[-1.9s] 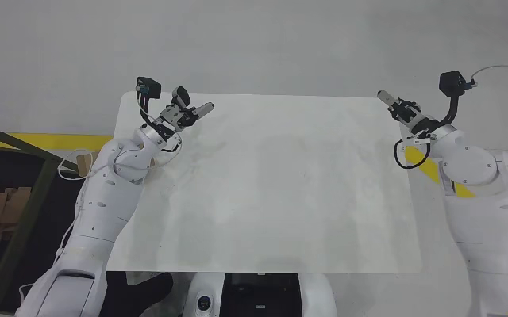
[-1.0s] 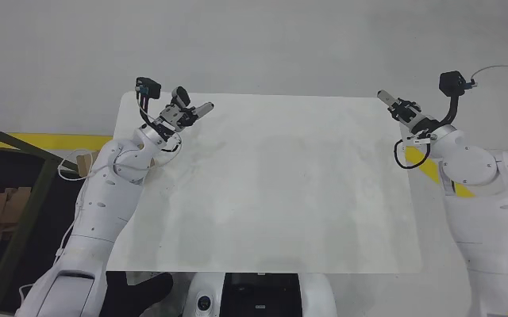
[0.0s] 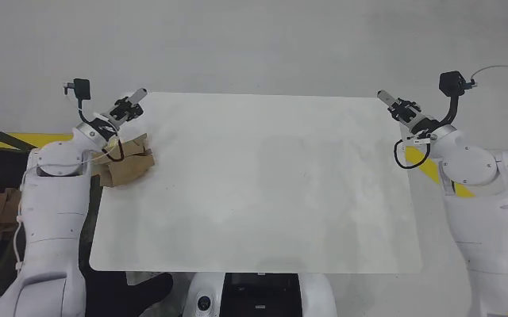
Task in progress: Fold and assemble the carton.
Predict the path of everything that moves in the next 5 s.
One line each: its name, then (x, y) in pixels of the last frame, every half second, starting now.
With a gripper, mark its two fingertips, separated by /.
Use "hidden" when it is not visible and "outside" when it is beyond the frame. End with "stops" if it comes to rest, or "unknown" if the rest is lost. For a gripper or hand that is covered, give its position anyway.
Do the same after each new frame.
robot's left gripper: (137, 104)/(145, 90) (106, 112)/(109, 94) (99, 113)/(103, 93) (99, 113)/(103, 93) (73, 120)/(80, 103) (36, 134)/(52, 118) (24, 152)/(45, 129) (46, 157)/(75, 143) (63, 160)/(91, 149) (81, 155)/(92, 151) (86, 146)/(86, 146)

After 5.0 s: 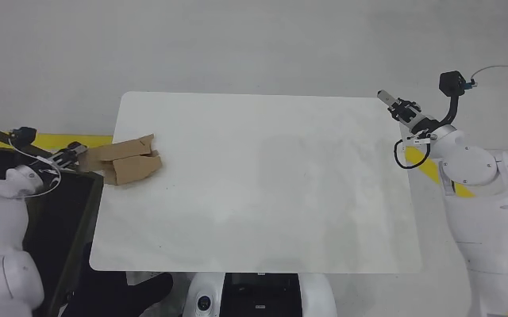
brown cardboard carton: (124, 159) (129, 142) (145, 114) (190, 114) (235, 113) (254, 155) (256, 165) stops
robot's left gripper: (86, 146)/(86, 146) (86, 123)/(86, 123) (101, 95)/(101, 95) (150, 74)/(150, 74) (198, 82)/(198, 82) (223, 111)/(223, 110) (226, 118)/(226, 118) (226, 118)/(226, 118) (228, 121)/(228, 121) (229, 123)/(229, 123) (235, 118)/(235, 118)
robot's right gripper: (378, 92)/(401, 106) (378, 92)/(401, 106) (378, 92)/(401, 106) (378, 92)/(401, 106) (378, 92)/(401, 106) (378, 92)/(401, 106) (378, 92)/(401, 106) (378, 92)/(401, 106) (362, 103)/(379, 116) (325, 126)/(329, 134) (303, 143)/(301, 150)

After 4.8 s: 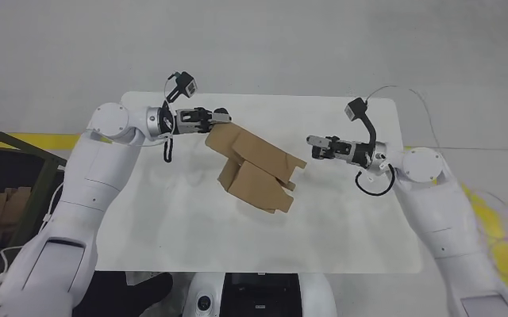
brown cardboard carton: (256, 169) (254, 167) (253, 166) (254, 160) (264, 132) (270, 111) (272, 103) (272, 101) (271, 103) (268, 106) (270, 131)
robot's left gripper: (232, 119)/(232, 119) (239, 117)/(239, 117) (237, 115)/(237, 115) (232, 111)/(229, 104) (215, 103)/(201, 77) (230, 118)/(224, 86) (252, 134)/(249, 102) (262, 135)/(263, 113) (265, 121)/(265, 121) (256, 127)/(256, 126) (249, 162)/(249, 161)
robot's right gripper: (309, 139)/(309, 146) (292, 152)/(290, 156) (278, 161)/(277, 160) (278, 158)/(278, 158) (287, 133)/(287, 133) (293, 116)/(293, 117) (295, 112)/(294, 112) (292, 111)/(292, 111) (294, 106)/(293, 114) (313, 109)/(311, 128) (317, 135)/(312, 138)

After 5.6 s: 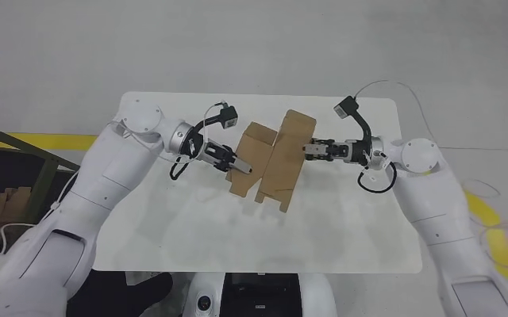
brown cardboard carton: (271, 161) (273, 162) (280, 146) (288, 120) (289, 116) (288, 116) (285, 113) (277, 116) (268, 134) (272, 149) (275, 148)
robot's left gripper: (252, 172)/(252, 172) (252, 173)/(252, 173) (247, 158)/(246, 149) (246, 131)/(244, 103) (249, 126)/(249, 96) (258, 118)/(259, 102) (260, 109)/(260, 108) (249, 107)/(249, 107) (243, 125)/(243, 125) (250, 134)/(251, 134) (253, 133)/(253, 133)
robot's right gripper: (306, 149)/(301, 148) (292, 152)/(291, 151) (296, 143)/(296, 143) (310, 118)/(309, 118) (306, 118)/(306, 118) (304, 118)/(304, 118) (304, 117)/(304, 119) (328, 118)/(321, 128) (321, 147)/(320, 144) (314, 154)/(308, 151) (303, 159)/(297, 156)

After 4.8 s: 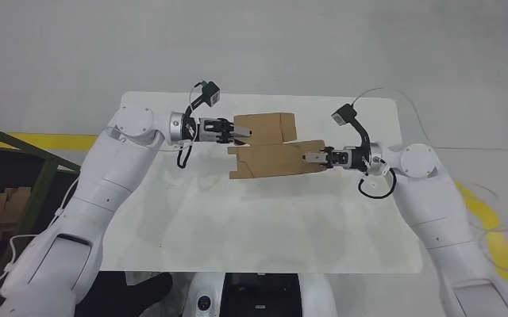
robot's left gripper: (252, 133)/(252, 133) (253, 132)/(253, 132) (253, 132)/(253, 131) (252, 131)/(252, 130) (240, 134)/(242, 117) (241, 135)/(238, 117) (239, 132)/(237, 116) (240, 130)/(241, 114) (239, 131)/(245, 118) (245, 129)/(249, 122) (244, 127)/(247, 124)
robot's right gripper: (306, 158)/(300, 155) (295, 160)/(292, 158) (291, 159)/(290, 159) (290, 158)/(290, 158) (290, 157)/(290, 157) (289, 158)/(289, 158) (286, 160)/(286, 160) stops

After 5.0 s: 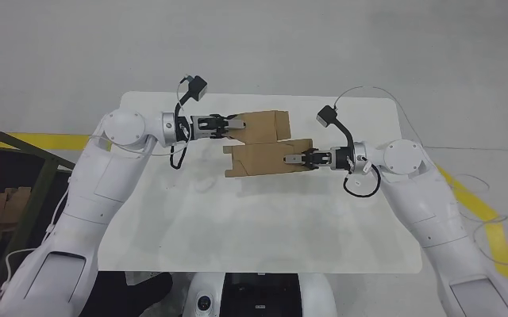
brown cardboard carton: (267, 145) (266, 143) (265, 140) (261, 140) (263, 144) (269, 148) (274, 149) (276, 151) (278, 153) stops
robot's left gripper: (244, 127)/(247, 124) (243, 127)/(245, 124) (243, 127)/(243, 127) (242, 125)/(242, 125) (249, 132)/(249, 131) (255, 136)/(255, 136) (258, 135)/(258, 135) (259, 138)/(259, 138) (260, 141)/(260, 141) (256, 144)/(260, 138) (250, 146)/(249, 133)
robot's right gripper: (283, 159)/(283, 159) (284, 158)/(284, 158) (284, 156)/(284, 156) (307, 137)/(312, 139) (307, 147)/(299, 139) (295, 149)/(282, 143) (286, 143)/(274, 145) (280, 142)/(273, 144) (275, 143)/(274, 144) (274, 145)/(274, 145) (272, 147)/(272, 147)

